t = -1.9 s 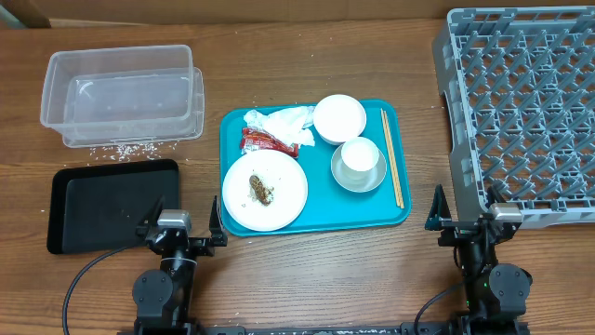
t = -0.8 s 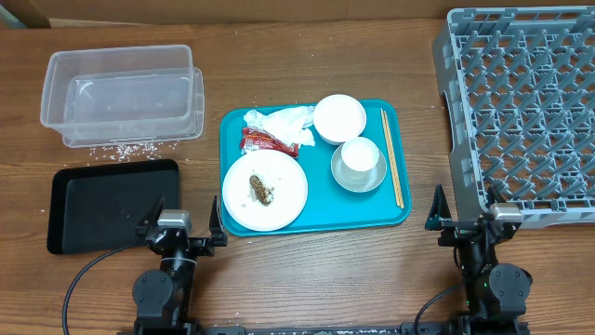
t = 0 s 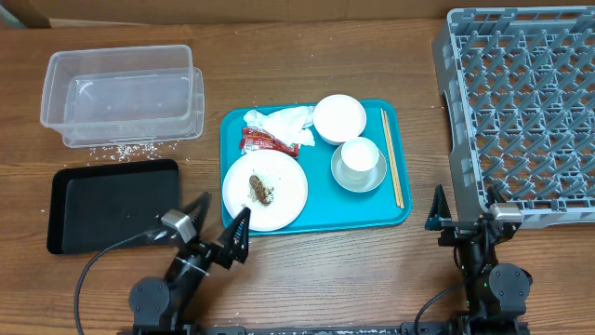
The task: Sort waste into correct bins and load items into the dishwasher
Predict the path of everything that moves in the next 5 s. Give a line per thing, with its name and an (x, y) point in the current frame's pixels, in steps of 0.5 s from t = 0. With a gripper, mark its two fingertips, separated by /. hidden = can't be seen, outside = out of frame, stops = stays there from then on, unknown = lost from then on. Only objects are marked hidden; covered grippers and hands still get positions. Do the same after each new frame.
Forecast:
white plate: (265, 190) (265, 190) (265, 190) (265, 190) (265, 190) (265, 190) (265, 190) (265, 190) (261, 187) (258, 184) (214, 176)
brown food scrap: (260, 190) (260, 190) (260, 190) hidden hidden hidden (258, 183) (257, 184) (244, 185) (232, 185) (188, 181)
white rice: (264, 193) (264, 193) (264, 193) (264, 193) (268, 200) (268, 200) (268, 200) (268, 200) (263, 195) (258, 190) (217, 182)
robot's left gripper: (209, 194)/(247, 207) (227, 194)/(248, 217) (236, 169)/(269, 173) (278, 204)/(323, 212) (286, 179)/(329, 186) (295, 186)/(311, 188) (297, 191)/(311, 193) (303, 193)/(306, 193) (302, 192)/(302, 192) (297, 188)/(298, 188) (265, 175)/(265, 175)

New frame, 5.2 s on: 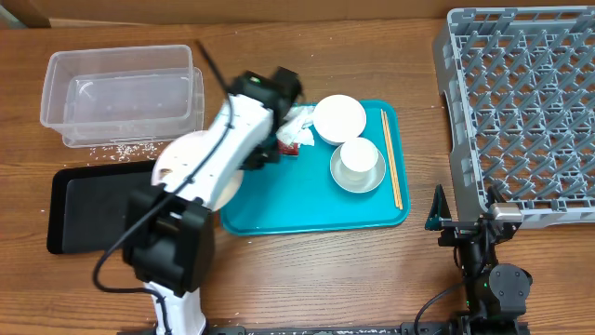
white plate: (197, 172) (156, 178) (141, 185) (135, 181) (129, 177) (125, 174) (137, 179) (172, 177) (230, 176) (264, 192) (269, 192)
brown food scrap: (170, 180) hidden (131, 204) (130, 205) stops
white rice: (201, 179) (162, 182) (138, 196) (138, 199) (138, 202) stops
robot's left gripper: (243, 167)/(243, 167) (197, 151)/(197, 151) (174, 153)/(175, 153) (156, 153)/(157, 153) (137, 144)/(137, 144) (107, 149)/(107, 149) (112, 155)/(112, 155) (152, 149)/(152, 149) (249, 165)/(249, 165) (309, 186)/(309, 186) (311, 194)/(312, 194)

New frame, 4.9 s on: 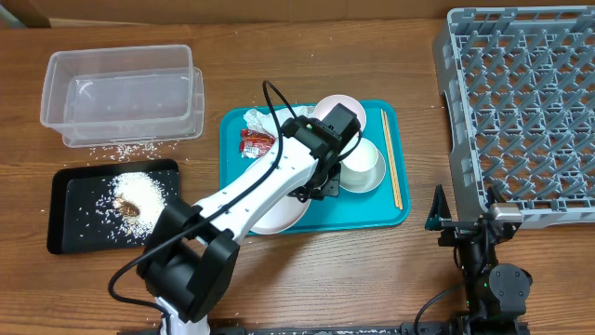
red wrapper: (269, 143) (269, 143) (269, 143) (269, 143) (267, 143) (266, 144) (265, 141) (264, 125) (248, 98) (186, 72) (134, 80)
large white napkin: (280, 123) (280, 123) (280, 123) (280, 123) (280, 121) (278, 122) (275, 121) (265, 116) (236, 103) (179, 80) (128, 84)
robot's left gripper: (313, 192)/(313, 192) (291, 199)/(304, 201) (255, 147)/(299, 136) (255, 146)/(284, 121) (256, 147)/(270, 132) (263, 140)/(265, 139) (266, 130)/(266, 130) (263, 114)/(263, 114) (243, 78)/(243, 78) (163, 58)/(163, 58) (116, 66)/(116, 66)

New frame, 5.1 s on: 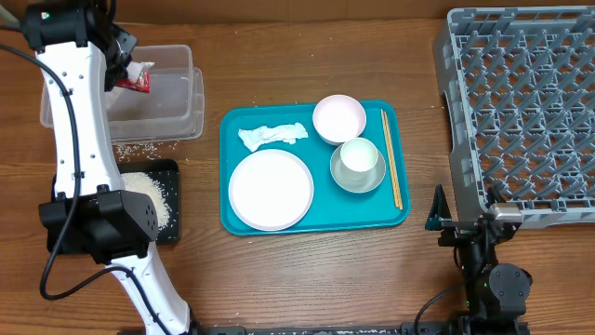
red wrapper: (126, 81) (129, 90) (141, 110) stops
small crumpled white tissue: (272, 136) (272, 136) (272, 136) (272, 136) (272, 136) (272, 136) (273, 136) (272, 125) (267, 104) hidden (136, 106)
robot's left gripper: (116, 68)/(116, 68) (115, 71)/(115, 71) (116, 82)/(125, 71) (167, 87)/(176, 77) (239, 106)/(255, 100) (252, 128)/(267, 121) (258, 137)/(273, 130) (266, 142)/(266, 142) (226, 66)/(226, 66) (107, 90)/(130, 64) (105, 127)/(139, 92)

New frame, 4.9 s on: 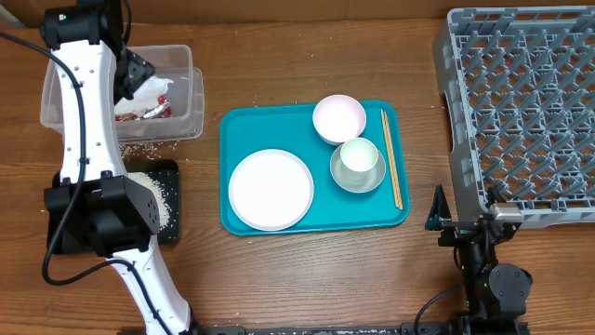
robot's left gripper: (105, 123)/(138, 88) (69, 150)/(96, 109) (63, 153)/(88, 110) stops
robot's right gripper: (440, 186)/(489, 187) (440, 186)/(489, 187) (440, 186)/(489, 187) (439, 186)/(488, 187) (385, 234)/(400, 207) (409, 210)/(416, 199) (385, 131)/(432, 140) (335, 134)/(363, 135) (333, 154)/(354, 154) (346, 158)/(347, 158) (388, 109)/(388, 109)

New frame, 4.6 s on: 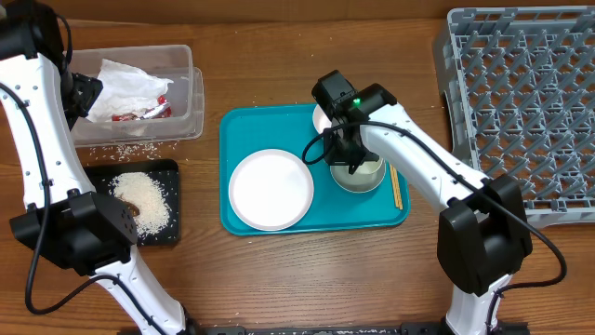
robot's right gripper: (347, 159)/(348, 159) (426, 90)/(426, 90) outside outside outside outside outside outside outside outside outside

